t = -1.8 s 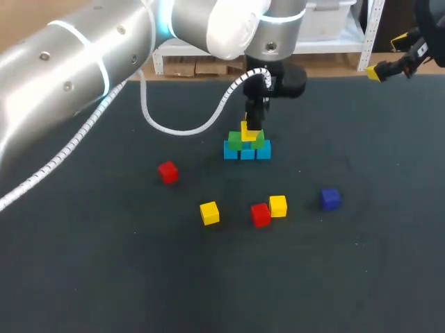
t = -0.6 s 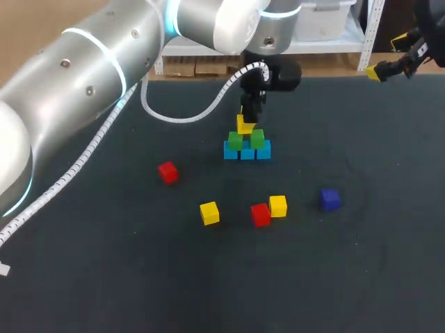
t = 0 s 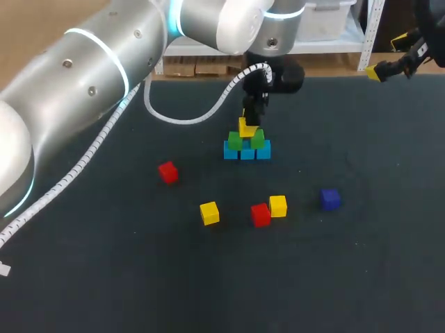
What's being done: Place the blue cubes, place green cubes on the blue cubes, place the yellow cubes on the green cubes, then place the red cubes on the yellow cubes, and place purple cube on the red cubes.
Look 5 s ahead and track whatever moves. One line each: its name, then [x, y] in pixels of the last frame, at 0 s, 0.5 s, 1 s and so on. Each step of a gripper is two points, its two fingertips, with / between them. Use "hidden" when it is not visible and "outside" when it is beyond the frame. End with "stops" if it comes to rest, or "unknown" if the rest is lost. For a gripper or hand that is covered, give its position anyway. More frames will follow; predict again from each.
robot's left gripper: [248, 120]/[249, 129] [247, 120]/[249, 129] [246, 123]/[248, 132] [247, 122]/[249, 131] [246, 120]/[249, 134] [243, 110]/[250, 137] [241, 109]/[248, 135] [242, 115]/[246, 131] [242, 116]/[246, 131] [249, 107]/[250, 134] [248, 113]/[245, 140]

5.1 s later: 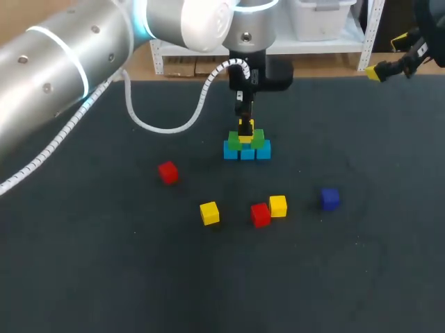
robot's left gripper: [247, 114]/[246, 140] [246, 121]/[246, 136] [246, 122]/[246, 134] [246, 121]/[246, 130] [245, 121]/[246, 130] [245, 116]/[247, 136] [230, 91]/[242, 117] [216, 106]/[230, 134] [203, 143]/[220, 174] [201, 171]/[211, 206] [203, 184]/[209, 218]

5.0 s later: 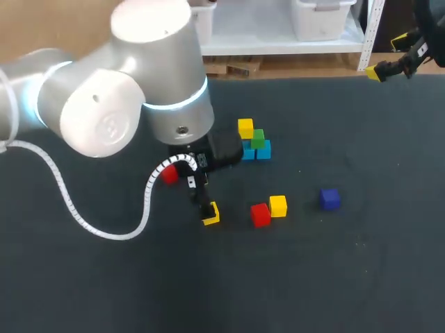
yellow cube: [209, 213] [209, 213] [208, 201] [201, 162] [208, 135] [217, 124] [221, 125] [225, 127] [228, 128] stops
robot's left gripper: [203, 184]/[209, 218] [205, 192]/[212, 225] [204, 197]/[207, 209] [191, 153]/[193, 164] [205, 128]/[208, 139] [211, 113]/[213, 124] [218, 120]/[219, 130] [222, 121]/[223, 131] [225, 122]/[225, 131] stops

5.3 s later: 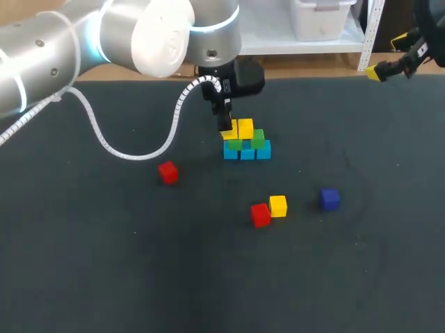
robot's left gripper: [227, 123]/[227, 133] [228, 123]/[228, 134] [227, 115]/[228, 141] [228, 121]/[229, 134] [229, 121]/[230, 133] [229, 122]/[230, 132] [230, 120]/[231, 133] [214, 90]/[225, 119] [169, 58]/[194, 87] [104, 61]/[143, 85] [48, 82]/[94, 95]

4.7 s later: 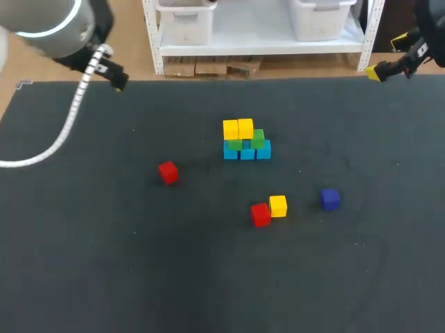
yellow cube: [278, 206] [278, 206] [278, 206] [278, 206] [278, 206] [278, 206] [278, 206] [278, 206] [278, 206] [278, 206] [285, 193]
robot's left gripper: [73, 66]/[116, 85] [41, 87]/[87, 98] [35, 86]/[81, 96] stops
robot's right gripper: [370, 73]/[395, 47] [370, 73]/[395, 47] [370, 73]/[395, 47] [370, 73]/[395, 47] [363, 82]/[385, 52] [329, 141]/[334, 104] [307, 191]/[295, 154] [286, 209]/[276, 177] [288, 218]/[279, 186] [284, 224]/[278, 196] [284, 211]/[282, 199]

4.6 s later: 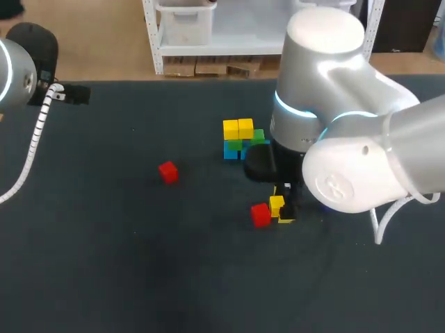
yellow cube: [278, 206] [287, 189] [296, 172] [290, 144] [278, 132] [269, 127] [264, 127] [263, 127] stops
robot's right gripper: [284, 221]/[279, 197] [286, 209]/[284, 197] [301, 179]/[300, 167] [294, 148]/[293, 136] [282, 138]/[280, 127] [274, 130]/[272, 120] [269, 132]/[267, 122] [267, 132]/[265, 122] [266, 132]/[264, 122] [265, 134]/[263, 124] [266, 140]/[263, 119]

